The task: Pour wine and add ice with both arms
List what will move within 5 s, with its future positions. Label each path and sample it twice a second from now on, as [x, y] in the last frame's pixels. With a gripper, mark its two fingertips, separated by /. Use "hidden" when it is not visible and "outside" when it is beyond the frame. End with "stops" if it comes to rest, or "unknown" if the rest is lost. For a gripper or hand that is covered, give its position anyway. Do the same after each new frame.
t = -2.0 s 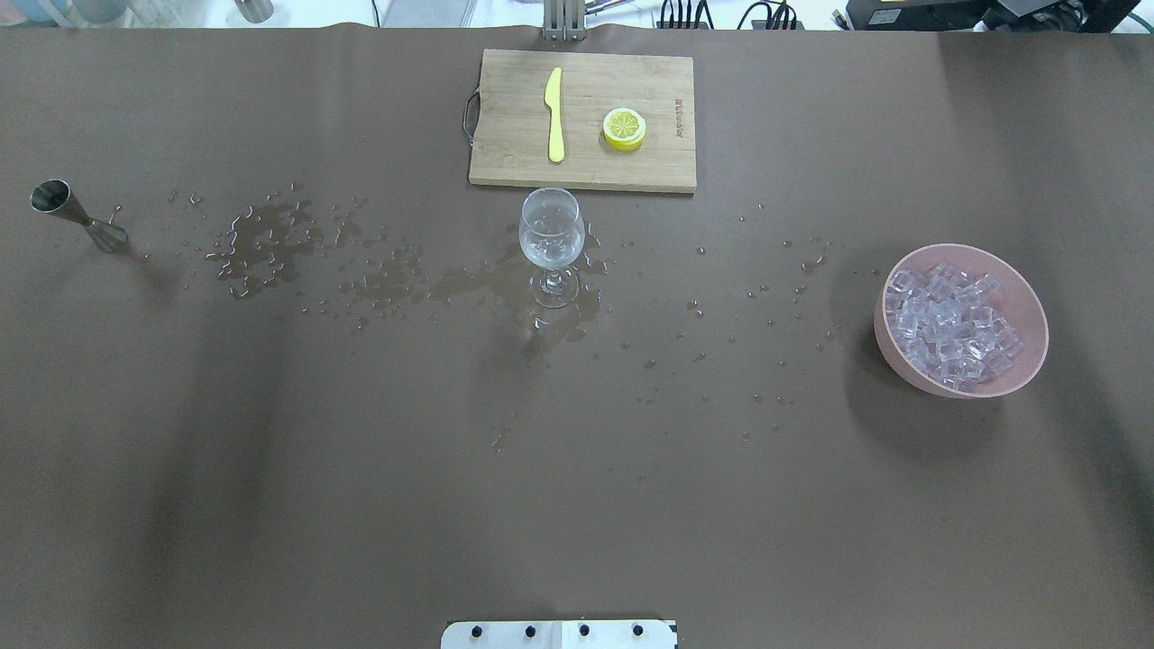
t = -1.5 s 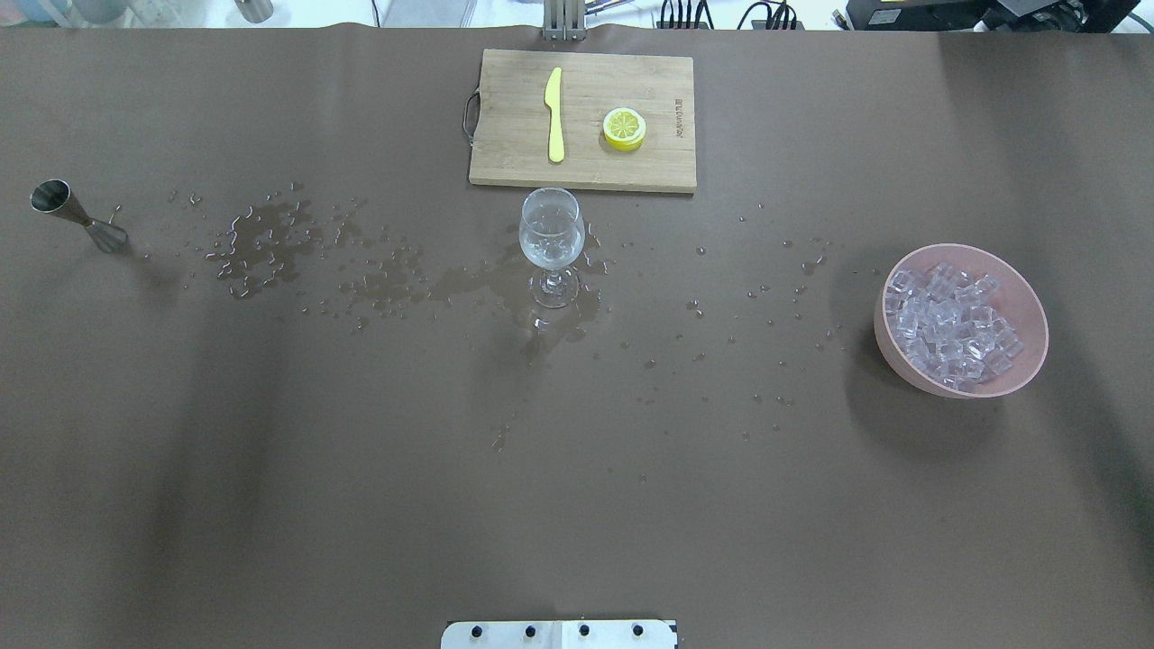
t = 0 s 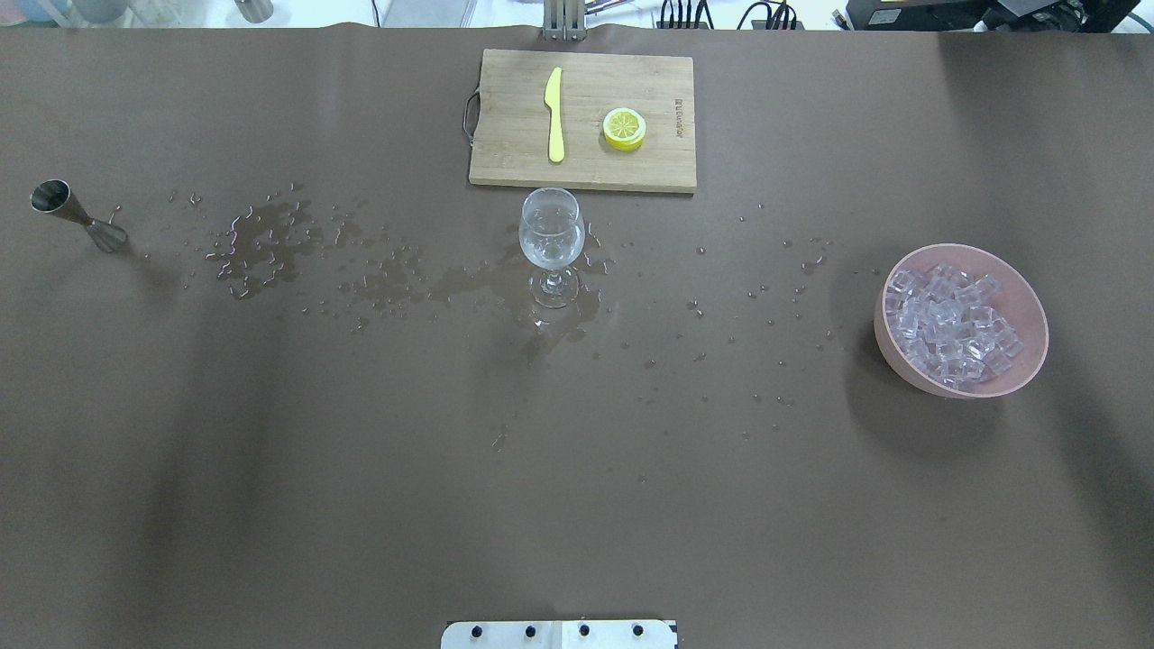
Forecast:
robot's left gripper: outside outside outside outside outside/[13, 76] outside/[30, 108] outside/[1, 130] outside/[22, 141] outside/[61, 139] [2, 170]/[78, 149] [10, 182]/[86, 162]

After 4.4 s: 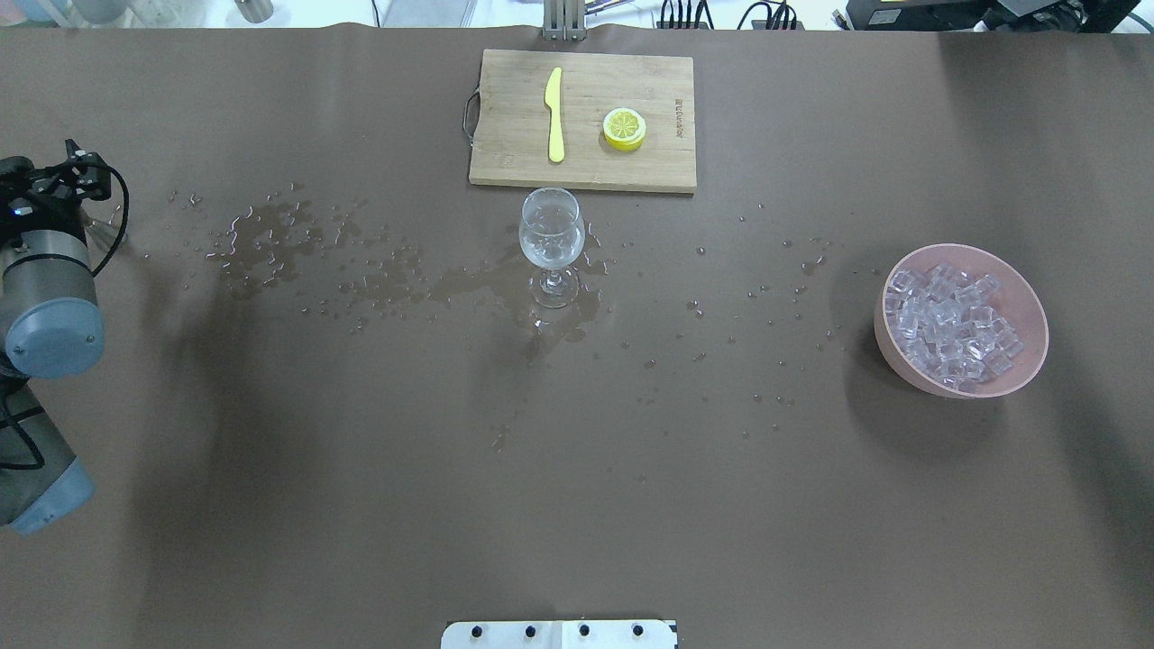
robot's left gripper: outside/[75, 145] [8, 177]/[83, 157] [24, 198]/[99, 179] [28, 212]/[101, 194] [32, 214]/[103, 197] [38, 214]/[97, 198] [46, 212]/[92, 201] [55, 216]/[96, 206] [62, 216]/[96, 208] [78, 214]/[99, 209] [84, 213]/[102, 208]

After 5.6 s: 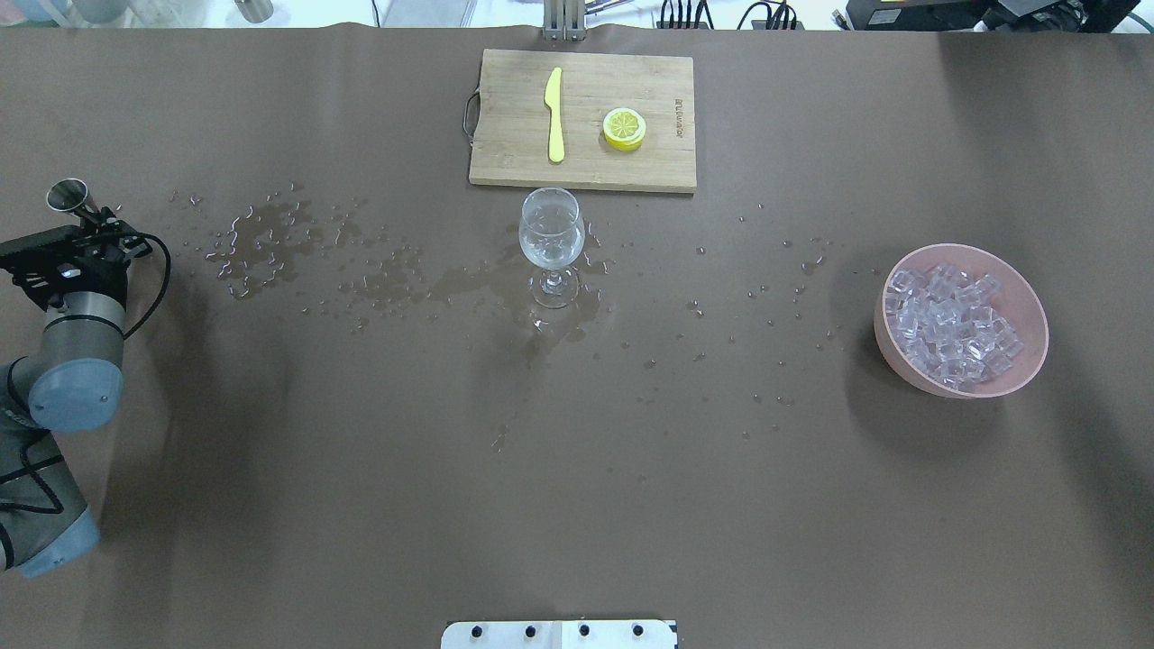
steel jigger: [94, 216] [135, 201] [174, 192] [211, 191] [244, 211] [289, 201] [349, 185] [411, 188] [454, 208] [479, 220] [491, 228]
robot's left gripper: [98, 216]/[113, 212] [144, 198]/[159, 196] [182, 185]/[196, 186] [230, 192]/[243, 198] [266, 211]/[277, 219] [270, 204]/[278, 216] [344, 183]/[350, 197] [431, 197]/[437, 211] [463, 222]/[469, 236] [483, 233]/[489, 247] [495, 244]/[501, 258]

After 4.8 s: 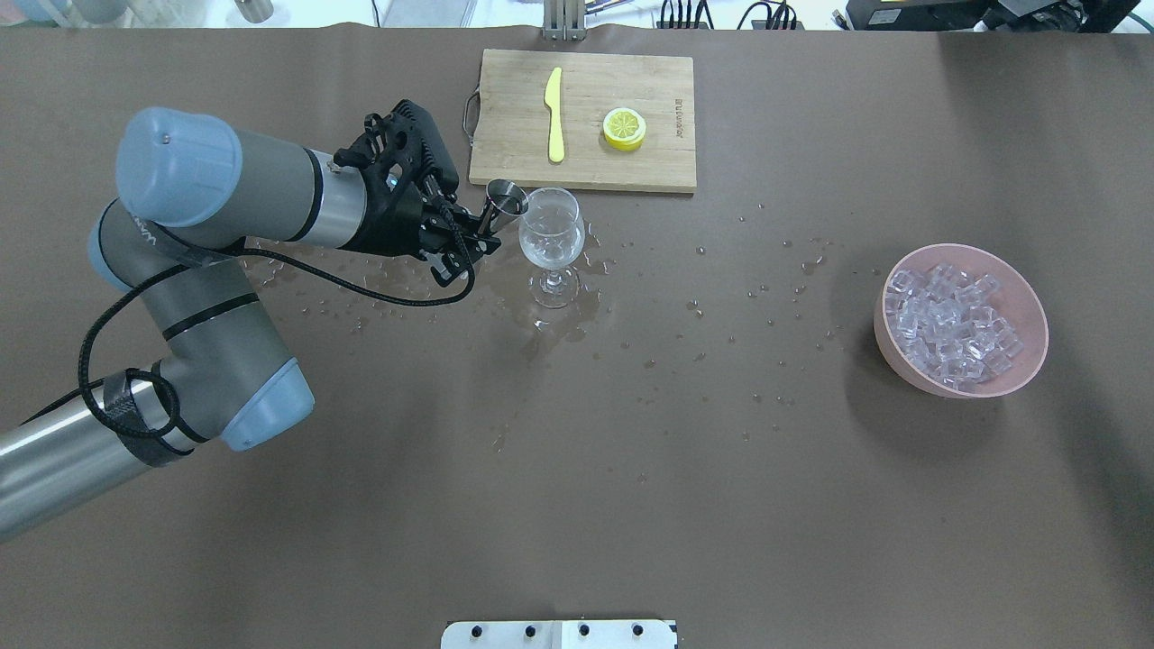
steel jigger: [490, 224] [491, 234] [493, 244] [499, 247] [502, 247] [498, 248] [496, 244] [495, 237] [494, 229] [489, 214] [485, 204]
robot's left gripper: [491, 237]/[497, 251] [493, 249]/[500, 264] [490, 254]/[497, 269] [500, 250]/[507, 265] [501, 250]/[508, 265] [496, 252]/[503, 267] [496, 252]/[504, 267] [495, 249]/[503, 264] [492, 232]/[499, 248] [481, 218]/[488, 234] [473, 198]/[480, 215]

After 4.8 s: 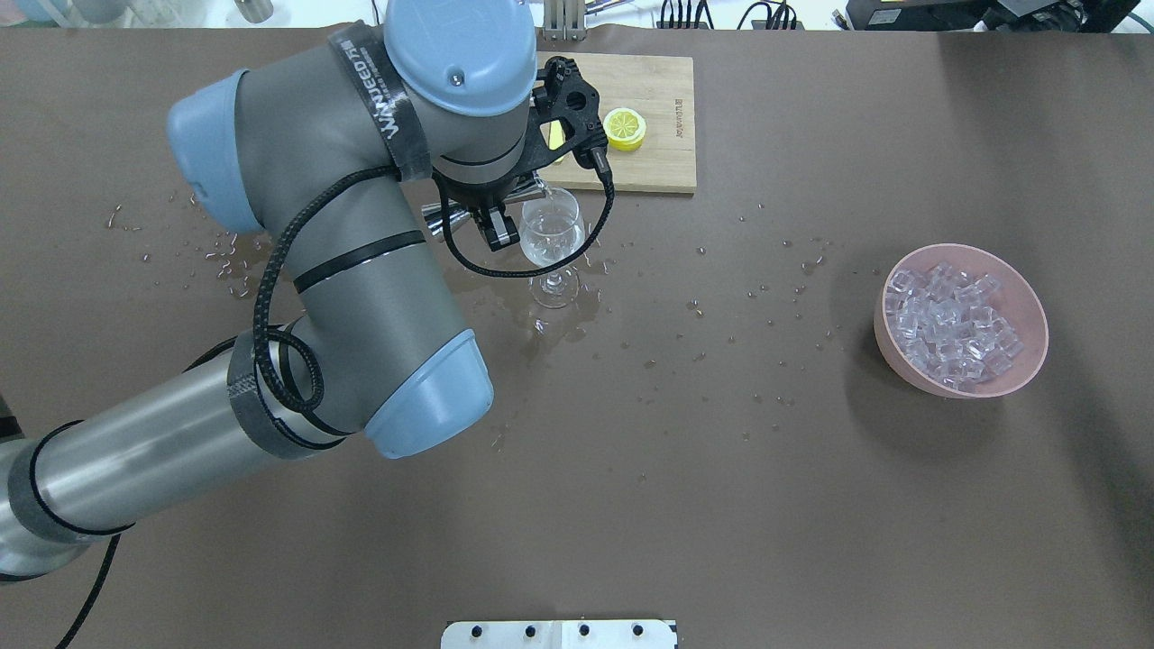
steel jigger: [485, 204] hidden hidden hidden [483, 175] [433, 90] [314, 49] [186, 44] [74, 48] [19, 60] [23, 106]
robot's left gripper: [478, 205]/[485, 223] [470, 198]/[476, 216] [472, 212]/[478, 230] [479, 220]/[484, 238] [477, 183]/[483, 201] [431, 101]/[442, 117] [316, 65]/[331, 77] [199, 68]/[216, 75] [80, 52]/[97, 51] outside/[20, 44] [16, 102]/[36, 97]

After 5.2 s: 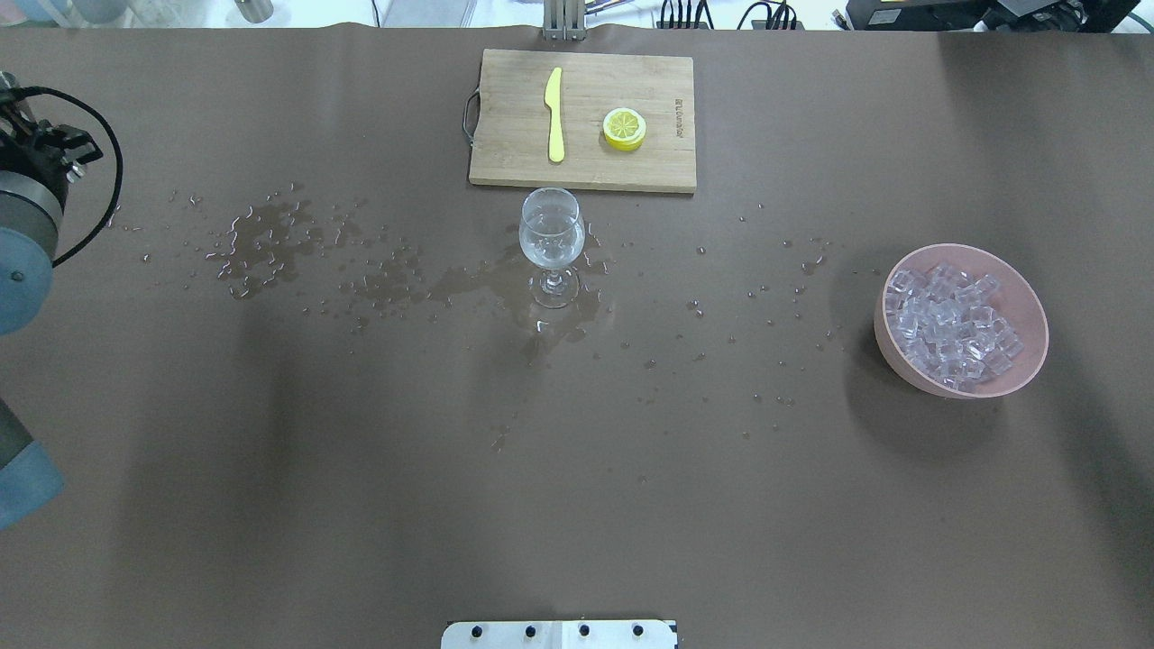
steel jigger: [31, 126] [99, 168] [162, 207] [172, 222] [173, 224] [177, 228] [186, 238] stops
robot's left gripper: [37, 136]/[56, 131] [131, 208]/[148, 202] [160, 216]/[176, 210] [169, 227]/[185, 222] [168, 227]/[183, 222] [158, 228]/[189, 218] [140, 237]/[208, 214] [142, 231]/[211, 210] [129, 225]/[201, 205] [108, 213]/[187, 199] [91, 212]/[175, 210]

